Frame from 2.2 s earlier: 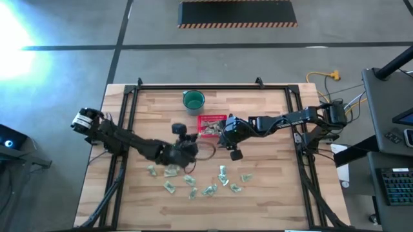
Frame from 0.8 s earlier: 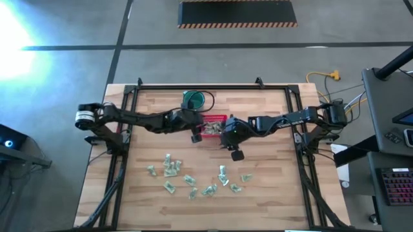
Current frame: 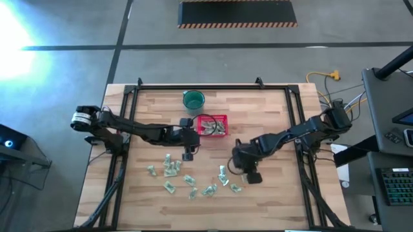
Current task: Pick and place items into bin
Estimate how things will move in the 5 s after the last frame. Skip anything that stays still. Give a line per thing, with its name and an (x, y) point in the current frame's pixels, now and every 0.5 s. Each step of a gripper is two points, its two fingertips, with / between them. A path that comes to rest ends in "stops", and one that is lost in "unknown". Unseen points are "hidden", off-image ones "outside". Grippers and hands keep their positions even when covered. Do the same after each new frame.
pale green wrapped candy: (246, 177) (246, 177) (246, 177) (246, 177) (246, 177) hidden hidden hidden (217, 127) (212, 125) (212, 126)
robot's right gripper: (243, 173)/(243, 170) (245, 174)/(245, 172) (246, 179)/(245, 173) (245, 181)/(243, 174) (243, 177)/(243, 173) (244, 178)/(244, 177) (237, 169)/(237, 169) (225, 143)/(225, 143) (220, 125)/(220, 125) (217, 123)/(217, 123) (215, 126)/(215, 124)

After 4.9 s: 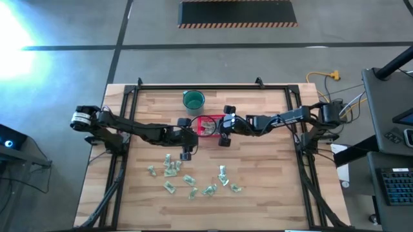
pale green wrapped candy: (167, 159) (167, 159) (167, 159) hidden hidden hidden hidden hidden hidden hidden (208, 124)
robot's left gripper: (197, 136)/(198, 143) (189, 137)/(190, 144) (185, 141)/(186, 148) (173, 145)/(175, 151) (169, 150)/(173, 154) (169, 156)/(174, 160) (167, 158)/(172, 162) (167, 159)/(169, 161) (172, 156)/(172, 156) (192, 135)/(192, 135) (205, 120)/(205, 120)
robot's right gripper: (215, 125)/(215, 124) (215, 131)/(215, 127) (220, 142)/(220, 140) (222, 143)/(222, 141) (228, 141)/(228, 139) stops

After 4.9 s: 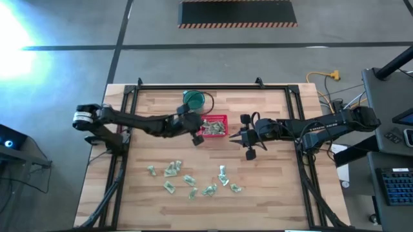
robot's left gripper: (204, 121)/(204, 121) (207, 120)/(208, 121) (207, 116)/(209, 122) (207, 120)/(210, 126) (207, 120)/(210, 126) (199, 139)/(200, 146) (184, 145)/(185, 152) stops
robot's right gripper: (230, 140)/(230, 138) (230, 140)/(230, 138) (230, 140)/(230, 138) (230, 140)/(230, 138) (230, 140)/(230, 138) (231, 145)/(230, 143) (224, 166)/(223, 164) (224, 172)/(222, 168) (226, 174)/(222, 168) (223, 172)/(221, 166) (222, 169)/(222, 169)

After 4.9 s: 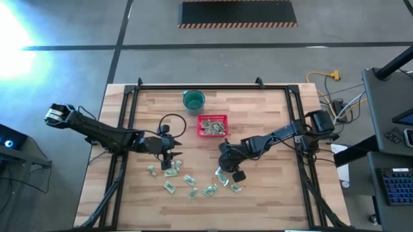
pale green wrapped candy: (219, 170) (218, 170) (215, 142) (213, 125) stops
pale green wrapped candy: (177, 166) (177, 166) (177, 166) (177, 166) (177, 166) (178, 166) (178, 166) (178, 166) hidden hidden (203, 123)
robot's left gripper: (182, 145)/(182, 152) (182, 145)/(182, 152) (182, 145)/(182, 152) (182, 145)/(183, 152) (182, 147)/(182, 154) (180, 158)/(181, 164) (180, 160)/(180, 166) (179, 161)/(180, 167) (181, 164)/(181, 164) (194, 139)/(194, 139) (199, 122)/(200, 122)
robot's right gripper: (223, 170)/(222, 168) (222, 169)/(222, 169) (217, 142)/(217, 142) (217, 121)/(217, 121) (216, 125)/(217, 121) (215, 131)/(215, 126) (215, 130)/(215, 127) (215, 129)/(215, 127) (215, 129)/(215, 127) (216, 130)/(216, 128) (224, 131)/(225, 129)

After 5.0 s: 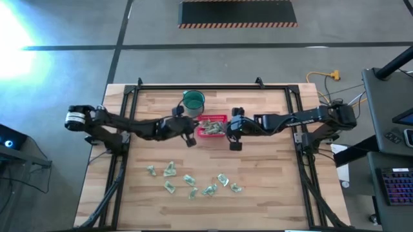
pale green wrapped candy: (236, 188) (236, 188) (236, 188) (236, 188) (236, 188) (235, 187) (235, 187) (233, 174) (227, 144) (217, 125) (217, 125)
robot's left gripper: (199, 122)/(200, 122) (207, 123)/(207, 124) (205, 118)/(208, 125) (202, 120)/(205, 127) (202, 120)/(205, 128) (203, 124)/(205, 132) (203, 126)/(205, 134) (202, 126)/(205, 134) (203, 126)/(205, 134) (199, 129)/(201, 137) (196, 132)/(197, 140)
robot's right gripper: (224, 131)/(225, 129) (230, 141)/(230, 139) (231, 152)/(231, 150) (235, 180)/(235, 178) (236, 192)/(235, 188) (238, 195)/(236, 188) (238, 190)/(238, 187) (237, 185)/(237, 185) (230, 143)/(230, 143) (221, 126)/(221, 126) (219, 126)/(220, 122)

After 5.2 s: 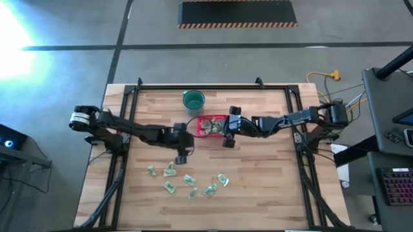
pale green wrapped candy: (171, 166) (171, 166) hidden hidden hidden hidden hidden hidden (210, 124) stops
robot's left gripper: (192, 142)/(192, 150) (185, 156)/(186, 164) (172, 157)/(176, 164) (172, 157)/(175, 164) (170, 161)/(173, 167) (171, 162)/(172, 165) (178, 162)/(178, 162) (202, 136)/(202, 136) (207, 120)/(207, 121) (210, 120)/(210, 122) (205, 123)/(207, 129)
robot's right gripper: (219, 128)/(220, 122) (218, 131)/(219, 126) (217, 130)/(217, 125) (216, 130)/(217, 126) (216, 129)/(217, 126) (217, 129)/(217, 125) (217, 129)/(217, 126) (219, 128)/(219, 125) (233, 128)/(234, 126) (239, 129)/(240, 126) (233, 136)/(233, 134)

